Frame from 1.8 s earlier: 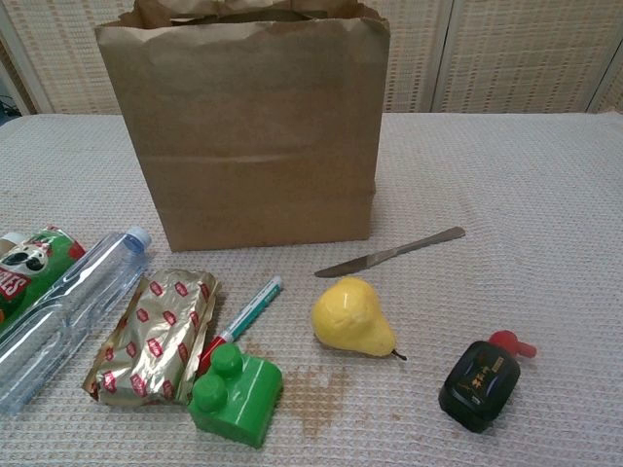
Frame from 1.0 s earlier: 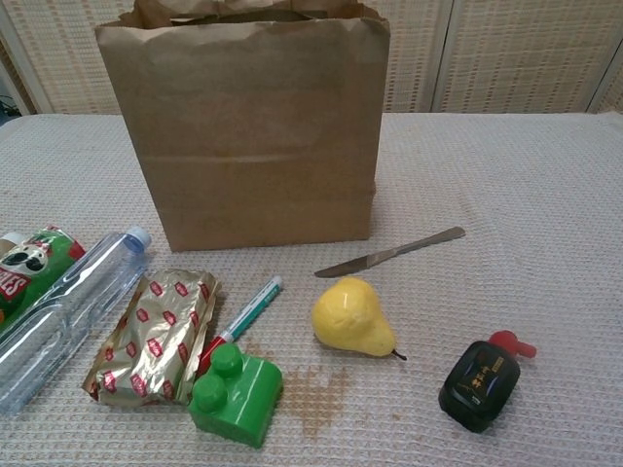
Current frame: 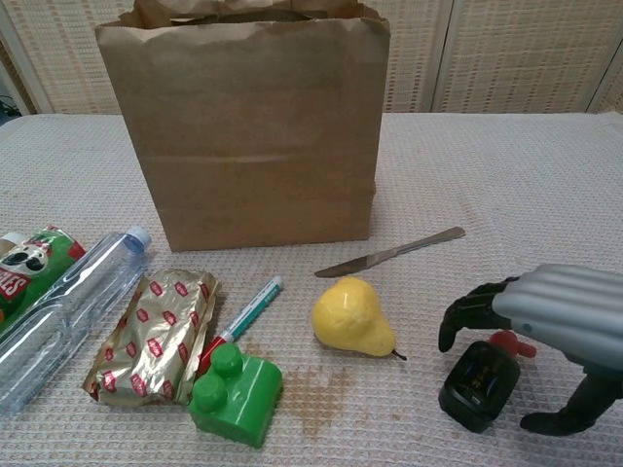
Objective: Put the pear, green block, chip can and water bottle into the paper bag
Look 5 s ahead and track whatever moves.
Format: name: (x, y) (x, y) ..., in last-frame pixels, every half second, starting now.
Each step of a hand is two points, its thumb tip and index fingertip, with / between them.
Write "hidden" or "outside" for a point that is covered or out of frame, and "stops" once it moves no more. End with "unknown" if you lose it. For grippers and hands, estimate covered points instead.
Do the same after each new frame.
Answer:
black soy sauce bottle with red cap: (484, 381) (480, 377) (480, 228) hidden hidden hidden hidden hidden hidden hidden hidden
yellow pear: (352, 318) (352, 318) (352, 318) (352, 318) (352, 318) (352, 318) (352, 318) (352, 318) (352, 318) (350, 310) (340, 224)
right robot hand: (522, 423)/(444, 349) (493, 419)/(441, 362) (472, 269)/(437, 212) outside outside (275, 12)/(248, 0) (426, 65)/(370, 5) (527, 182)/(443, 83) (495, 364)/(396, 252) (381, 357)/(314, 258) (349, 256)/(310, 202)

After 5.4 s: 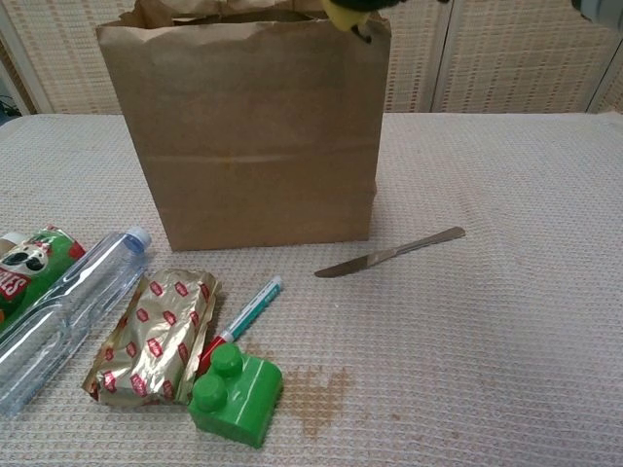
yellow pear: (343, 6) hidden (292, 6) hidden hidden hidden hidden hidden hidden hidden hidden
green toy block: (236, 395) (236, 395) (236, 395) (236, 395) (236, 395) (236, 395) (236, 395) (238, 396) (246, 401) (245, 342) (222, 185)
right robot hand: (333, 1)/(307, 0) outside (274, 2)/(255, 0) outside (378, 84)/(315, 4) (413, 331)/(270, 242) (338, 408)/(197, 342) (306, 433)/(174, 371) (303, 447)/(192, 395) (279, 391)/(195, 337) (234, 248)/(164, 167)

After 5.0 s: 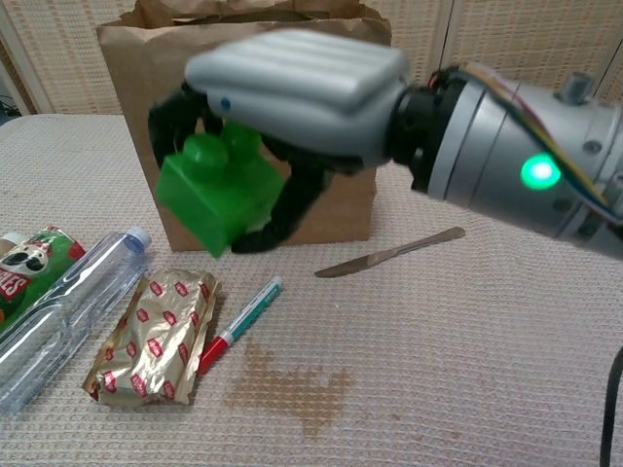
green toy block: (222, 185) hidden (338, 1) (318, 5) hidden hidden hidden hidden hidden hidden hidden
right robot hand: (234, 248)/(164, 167) outside (323, 5)/(302, 0) (303, 14)/(282, 0) outside outside outside outside outside outside outside
left robot hand: outside outside outside outside outside outside outside (0, 258)/(42, 231) (0, 273)/(42, 248) (0, 301)/(24, 282) (0, 309)/(27, 296)

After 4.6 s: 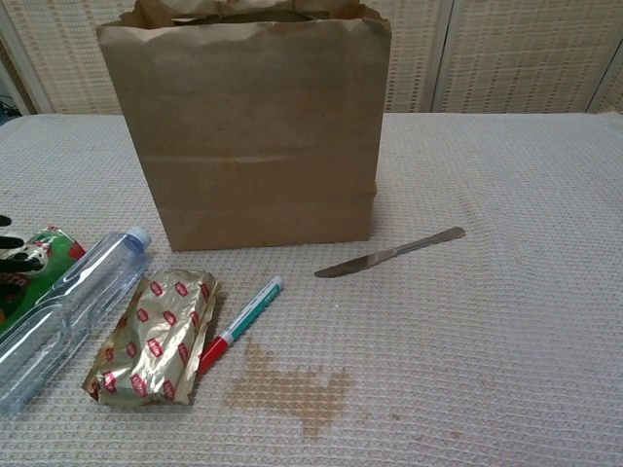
green chip can: (28, 277) (31, 278) (28, 276) (15, 224) hidden hidden hidden (189, 6) (225, 6) (275, 11) hidden
brown paper bag: (253, 124) (253, 124) (253, 124) (253, 124) (253, 124) (253, 124) (253, 124) (253, 124) (253, 124) (254, 125) (266, 119)
left robot hand: (0, 306)/(19, 289) (0, 310)/(29, 298) (0, 309)/(26, 300) (0, 306)/(14, 295) outside outside outside outside outside (249, 38)/(282, 5) outside

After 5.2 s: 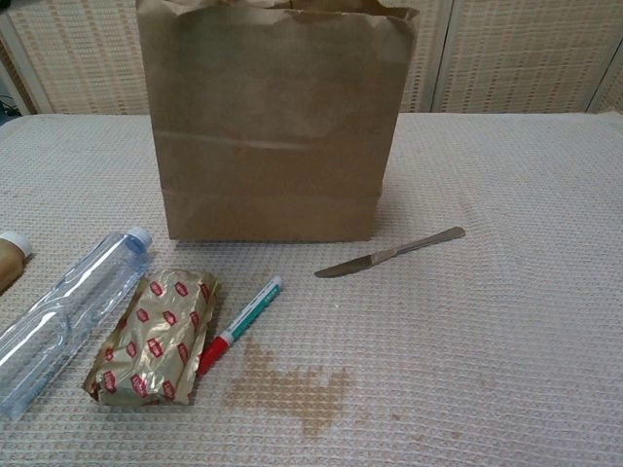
clear plastic water bottle: (66, 321) (66, 321) (66, 321) (66, 321) (66, 321) (67, 321) (72, 323) (70, 322) (70, 322) (54, 332) (40, 284)
brown paper bag: (274, 115) (254, 124) stops
left robot hand: outside outside outside outside (0, 265)/(61, 239) (6, 310)/(103, 301) (24, 304)/(128, 303) (44, 290)/(131, 278) (39, 304)/(138, 305) (24, 316)/(97, 322) (31, 285)/(85, 275)

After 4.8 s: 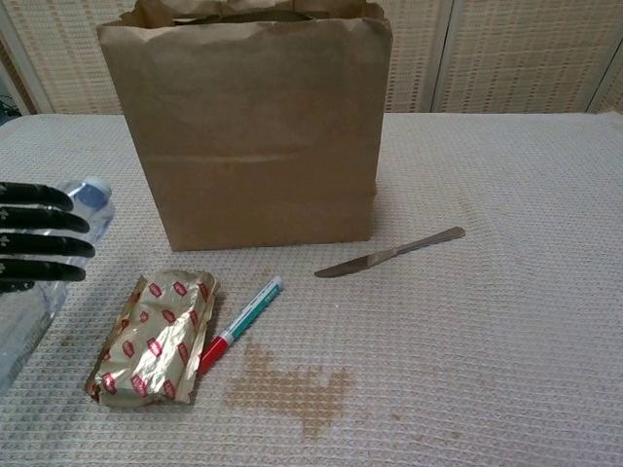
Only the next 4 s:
clear plastic water bottle: (40, 284) hidden hidden (201, 4) (203, 9) (210, 16) hidden hidden hidden
left robot hand: (31, 285)/(85, 275) outside outside outside outside (231, 21)/(255, 0) (234, 20)/(267, 0) (239, 18)/(282, 0) outside

